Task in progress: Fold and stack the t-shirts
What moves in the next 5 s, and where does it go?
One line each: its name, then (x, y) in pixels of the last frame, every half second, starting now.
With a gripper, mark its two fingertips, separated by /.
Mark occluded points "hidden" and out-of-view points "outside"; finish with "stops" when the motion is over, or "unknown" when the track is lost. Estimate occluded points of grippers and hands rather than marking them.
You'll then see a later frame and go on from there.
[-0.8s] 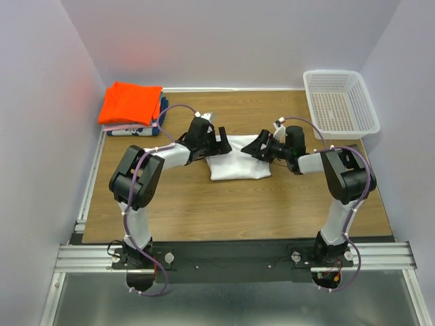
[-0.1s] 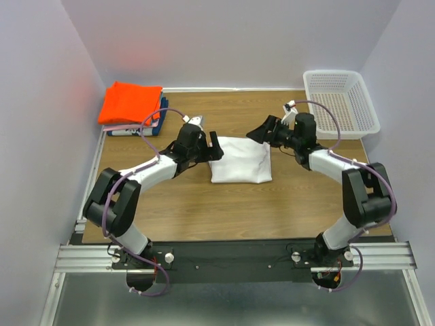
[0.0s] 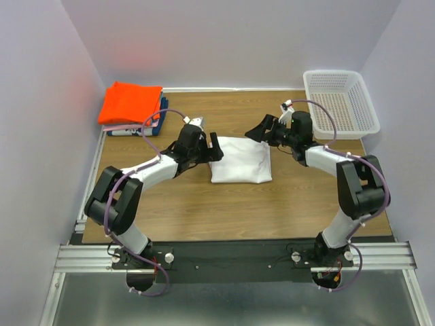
folded white t-shirt: (241, 160) (241, 159) (243, 159) (249, 158) (250, 156) (232, 148) (203, 131) (173, 113) (159, 99) (152, 86) (150, 81)
robot's left gripper: (204, 156)/(222, 154) (203, 164)/(222, 162) (212, 160)/(224, 159) (220, 158)/(230, 157) (228, 153)/(228, 153) (210, 144)/(210, 144) (179, 118)/(179, 118) (159, 97)/(159, 97) (148, 85)/(148, 85) (142, 72)/(142, 72) (141, 66)/(141, 66)
robot's right gripper: (246, 134)/(258, 137) (242, 140)/(255, 143) (253, 131)/(267, 133) (266, 137)/(283, 139) (271, 136)/(288, 140) (275, 134)/(292, 138) (276, 135)/(294, 139) (276, 140)/(295, 144) stops

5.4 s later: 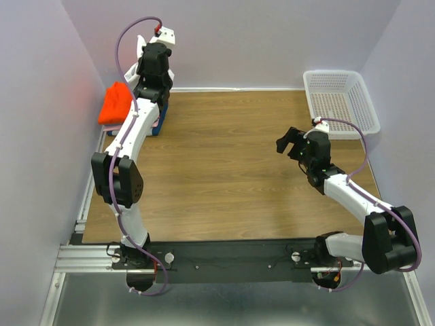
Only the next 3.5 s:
folded white t-shirt: (148, 77) (144, 90) (137, 98) (132, 101) stops
robot's left gripper: (139, 60)/(139, 60) (133, 70)/(133, 70) (120, 82)/(120, 82) (103, 86)/(117, 88) (90, 74)/(113, 71) (127, 69)/(150, 62) (169, 140)/(189, 132) (167, 144)/(186, 136)
robot's right gripper: (278, 140)/(297, 146) (279, 140)/(299, 146) (279, 140)/(299, 146) (279, 141)/(299, 147) (282, 138)/(301, 145) (287, 139)/(307, 147) (289, 155)/(308, 162) (291, 164)/(309, 172)

